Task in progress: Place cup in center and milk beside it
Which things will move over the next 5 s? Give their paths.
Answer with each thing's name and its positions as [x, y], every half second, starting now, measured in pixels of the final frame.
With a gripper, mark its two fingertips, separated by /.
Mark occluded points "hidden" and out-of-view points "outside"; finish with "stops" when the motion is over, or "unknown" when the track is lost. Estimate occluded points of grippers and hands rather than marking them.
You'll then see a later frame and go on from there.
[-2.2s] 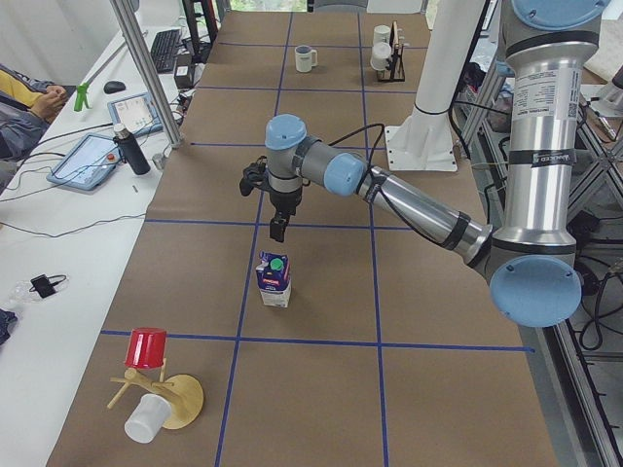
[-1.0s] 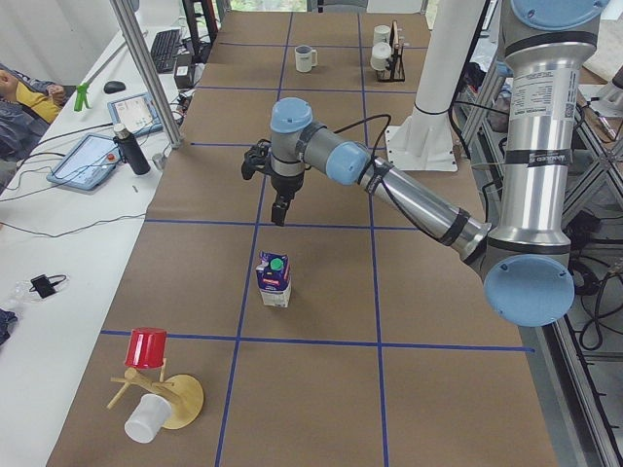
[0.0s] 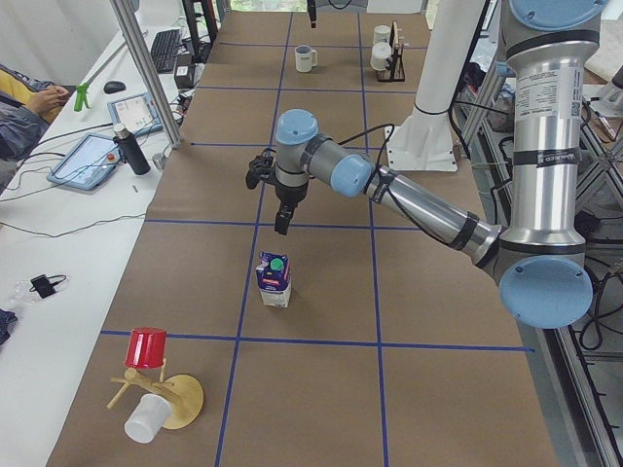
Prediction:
white mug: [305, 58] [305, 58] [305, 58] [305, 58] [303, 57] [298, 74] [289, 102] [279, 117] [269, 131] stops
left gripper: [279, 233]/[283, 233] [278, 232]/[282, 231] [277, 230]/[281, 229] [278, 227]/[282, 226] [278, 226]/[282, 224] [278, 226]/[282, 225] [278, 228]/[282, 226] [277, 239]/[281, 237] [275, 251]/[279, 249] [271, 260]/[275, 255] [267, 268]/[271, 261]
right gripper: [312, 28]/[314, 26] [307, 39]/[308, 36] [303, 50]/[303, 46] [304, 51]/[304, 47] [303, 50]/[303, 46] [297, 66]/[297, 62] [289, 93]/[290, 89] [280, 107]/[281, 103] [271, 121]/[272, 116] [270, 118]/[272, 113] [273, 111]/[274, 107]

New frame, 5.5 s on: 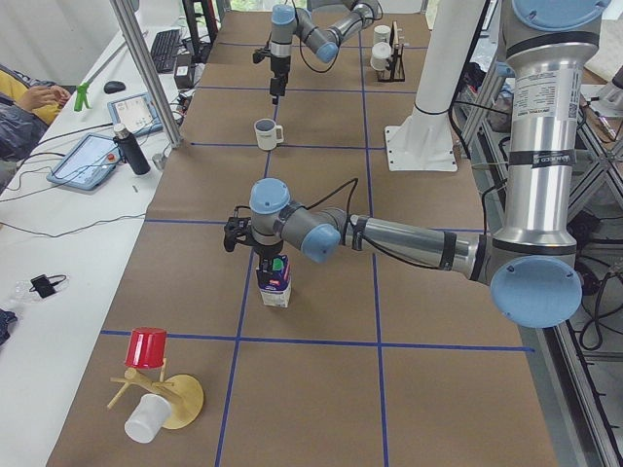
blue and white milk carton: [274, 279] [270, 266] [264, 238] [258, 182] [257, 148] [261, 143] stops
left gripper: [264, 275]/[267, 266] [260, 261]/[263, 252] [256, 231]/[259, 223] [250, 172]/[252, 165] [249, 136]/[251, 130] [258, 134]/[260, 129] [268, 142]/[270, 137] [278, 151]/[280, 147] [280, 164]/[282, 160] [282, 177]/[284, 173] [283, 180]/[285, 177]
right gripper: [274, 104]/[276, 100] [282, 83]/[285, 80] [291, 66]/[294, 63] [302, 55]/[304, 52] [308, 48]/[310, 45] [310, 46]/[311, 43] [310, 45]/[311, 42] [310, 43]/[312, 40] [311, 38]/[312, 35] [312, 33]/[313, 30] [313, 32]/[314, 29]

